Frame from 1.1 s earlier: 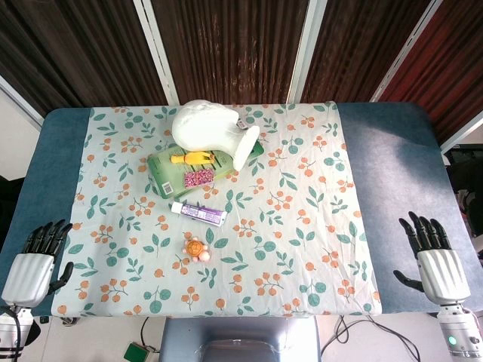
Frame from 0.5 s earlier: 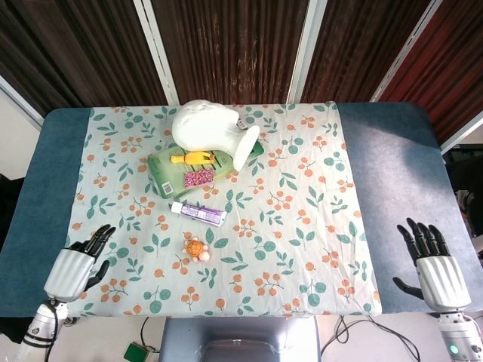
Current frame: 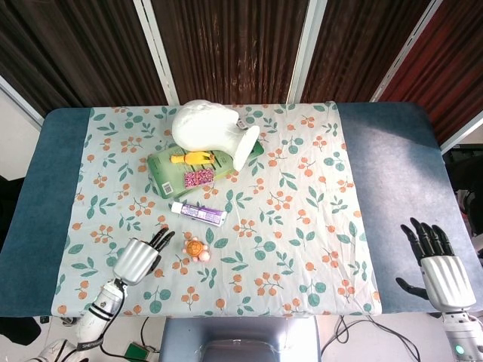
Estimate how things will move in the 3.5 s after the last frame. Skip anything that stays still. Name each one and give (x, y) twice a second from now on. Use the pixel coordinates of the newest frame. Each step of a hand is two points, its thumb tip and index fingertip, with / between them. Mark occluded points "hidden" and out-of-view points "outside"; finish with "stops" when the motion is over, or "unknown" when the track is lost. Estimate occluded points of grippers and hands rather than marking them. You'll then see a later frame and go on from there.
left robot hand: (160, 256)/(174, 232) (185, 257)/(198, 241) (189, 257)/(202, 244) (191, 255)/(202, 242) (193, 256)/(209, 237) (192, 253)/(205, 242) (193, 252)/(208, 236) (195, 256)/(214, 229)
right robot hand: (397, 279)/(402, 225) (399, 281)/(405, 226) (402, 281)/(409, 226) (403, 281)/(412, 226) stops

